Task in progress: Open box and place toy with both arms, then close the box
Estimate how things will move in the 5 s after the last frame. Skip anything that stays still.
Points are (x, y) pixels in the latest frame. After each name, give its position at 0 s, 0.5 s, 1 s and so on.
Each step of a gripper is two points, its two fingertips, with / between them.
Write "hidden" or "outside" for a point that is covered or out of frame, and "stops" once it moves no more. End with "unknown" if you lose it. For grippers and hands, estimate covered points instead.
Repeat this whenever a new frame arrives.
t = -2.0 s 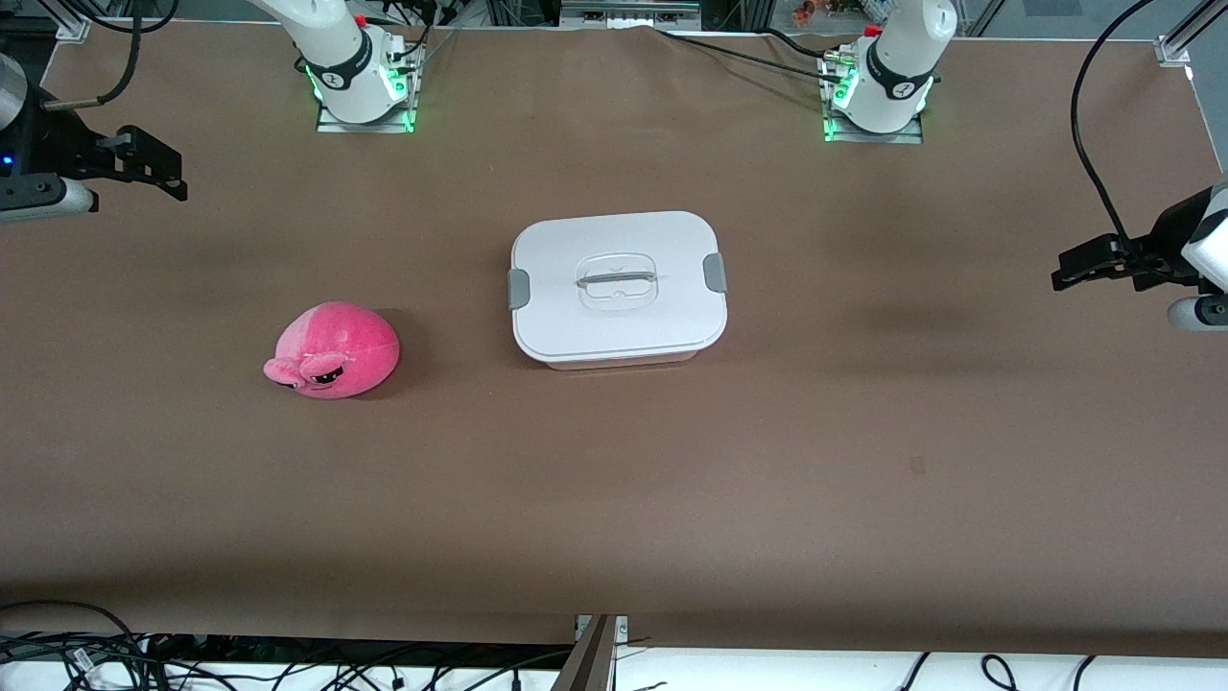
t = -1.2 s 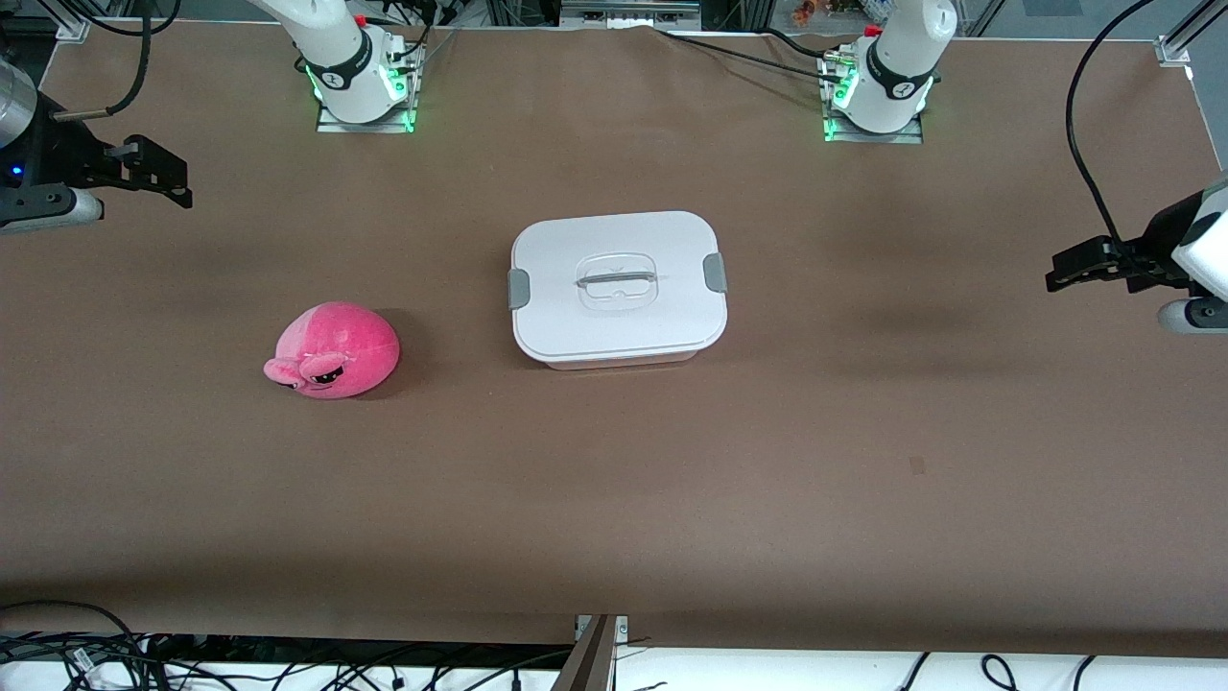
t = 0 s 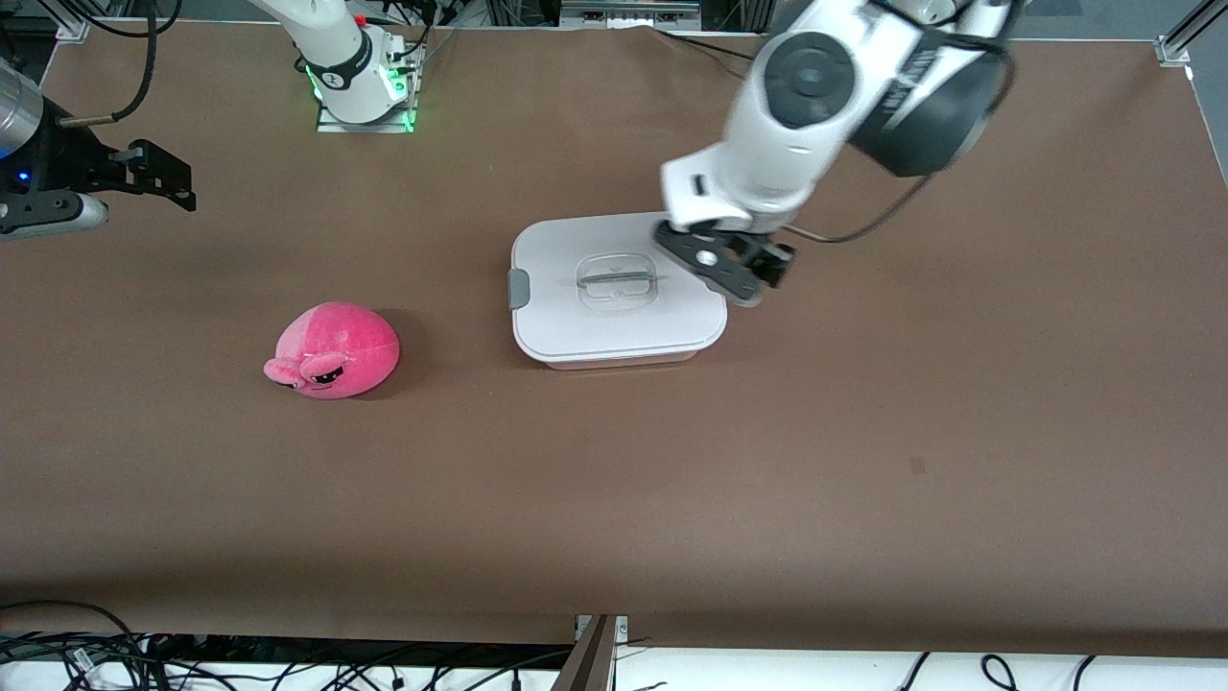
white box lid with handle: (618, 286) (618, 286) (618, 286) (618, 286) (618, 286) (618, 283) (634, 273) (721, 281) (890, 330) (1008, 359) (1043, 353)
pink plush toy: (334, 349) (334, 349) (334, 349) (334, 349) (334, 349) (334, 349) (334, 349) (336, 349) (343, 347) (384, 333) (480, 300)
left gripper: (194, 209)/(190, 196) (196, 209)/(192, 196) (202, 218)/(198, 204) (234, 249)/(232, 231) (262, 276)/(262, 257) (304, 306)/(303, 288) (330, 330)/(331, 309) (340, 335)/(343, 313) (338, 332)/(341, 312) (378, 318)/(382, 301) (487, 287)/(494, 273)
right gripper: (771, 286)/(756, 259) (681, 303)/(669, 272) (644, 302)/(639, 269) (632, 311)/(628, 276) (625, 301)/(621, 277) (620, 289)/(618, 276) (635, 279)/(632, 266) (722, 288)/(718, 274) (887, 335)/(883, 322) (1003, 362)/(1000, 349) (1042, 355)/(1040, 343)

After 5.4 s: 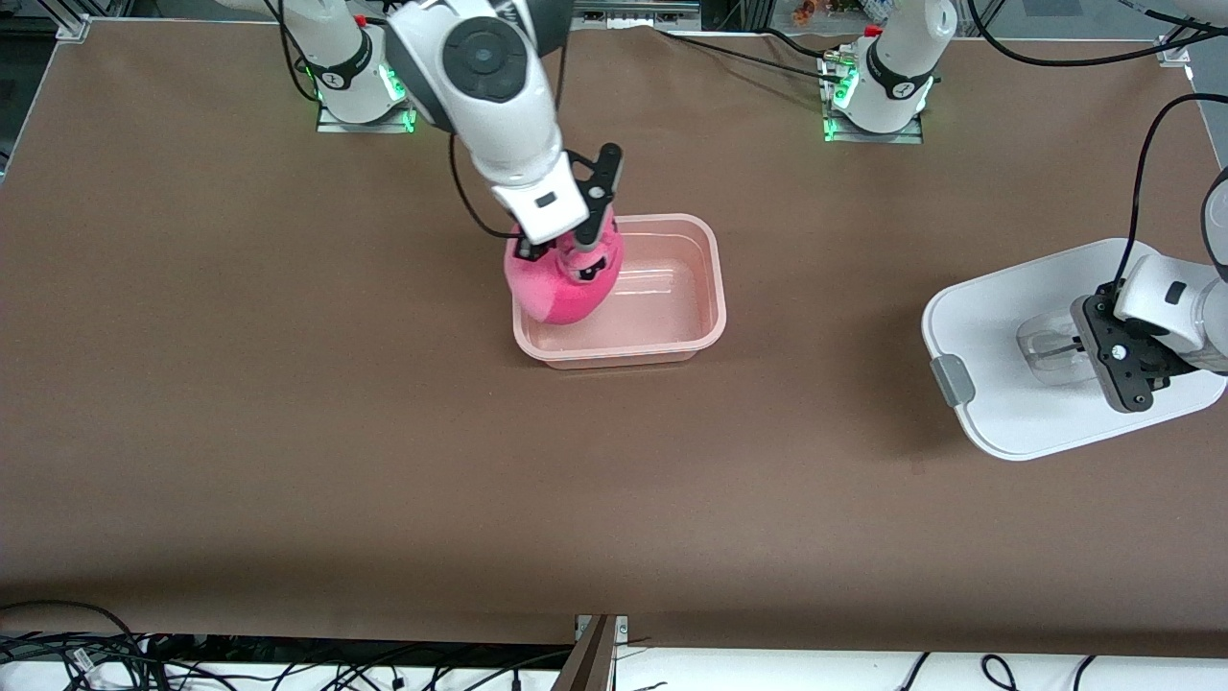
white box lid with handle: (1074, 347) (1087, 346) (1088, 345) (1087, 347) (1085, 347) (1082, 347) (1082, 347) (1082, 347) (1080, 347) (1062, 347) (911, 340)
pink plush toy: (564, 271) (579, 278) (581, 296) (590, 304) (615, 303) stops
left gripper: (583, 259)/(591, 250) (606, 273)/(615, 263) (608, 304)/(620, 295) (620, 321)/(632, 312) (635, 327)/(657, 313) (599, 319)/(630, 302) (454, 274)/(467, 249) (324, 234)/(324, 207) (222, 201)/(217, 185) (208, 205)/(203, 188) (200, 206)/(196, 189)
right gripper: (1076, 349)/(1074, 338) (1089, 348)/(1087, 336) (1090, 347)/(1088, 336) (1088, 347)/(1087, 336) (1087, 348)/(1085, 336) (1084, 349)/(1082, 338) (1084, 349)/(1082, 338) (1084, 349)/(1082, 338) (1082, 349)/(1080, 338) (1063, 349)/(1062, 337) (911, 345)/(909, 332)

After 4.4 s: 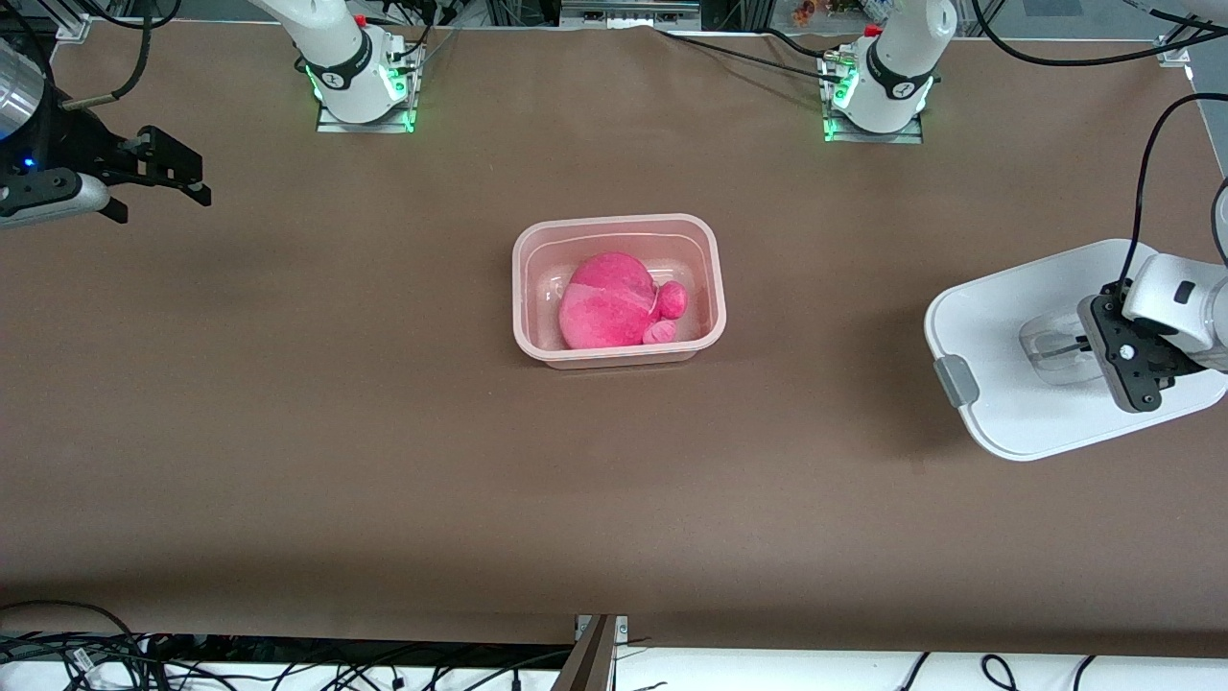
white box lid with handle: (1076, 347) (929, 343) (747, 312) (634, 292) (618, 288) stops
right gripper: (1078, 349)/(1076, 338) (929, 347)/(927, 334) (753, 326)/(752, 313) (639, 310)/(638, 297) (617, 304)/(615, 291) (615, 302)/(614, 289) (613, 300)/(613, 287) (611, 298)/(611, 285) (614, 297)/(614, 283) (619, 303)/(617, 280) (664, 335)/(659, 303)

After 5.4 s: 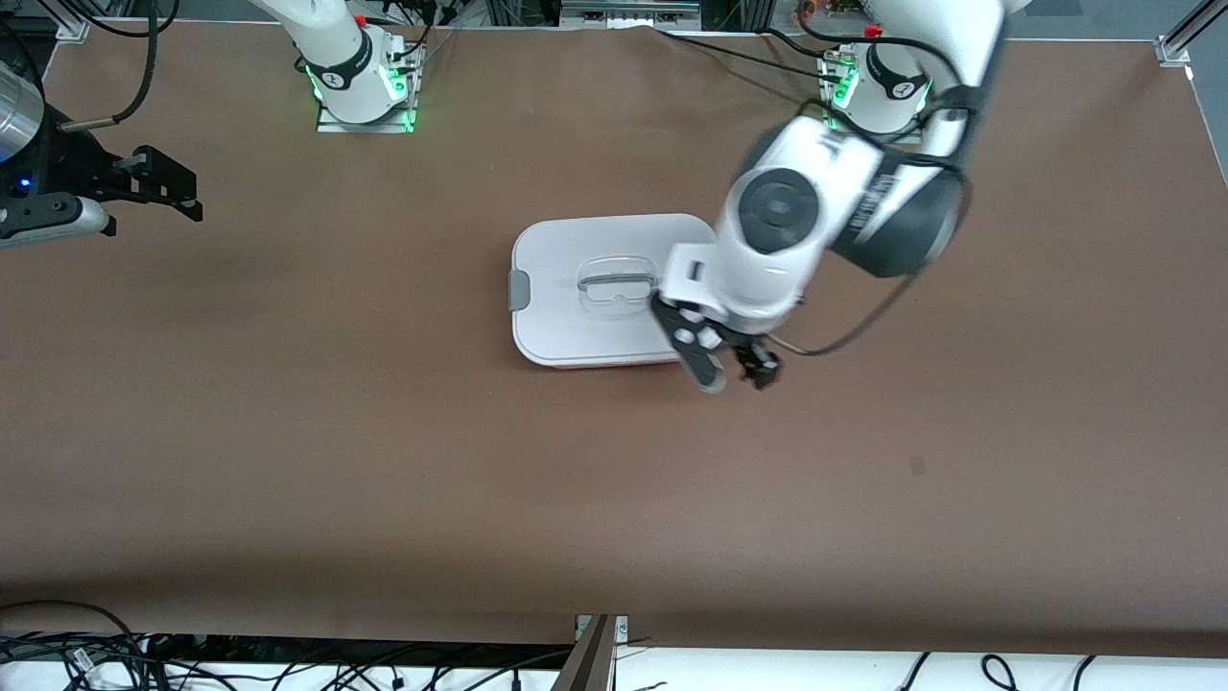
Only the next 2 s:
right gripper: (764, 388)/(756, 357) (865, 378)/(858, 351) (1033, 367)/(1038, 342) (1049, 292)/(1053, 272) (1043, 289)/(1046, 271)

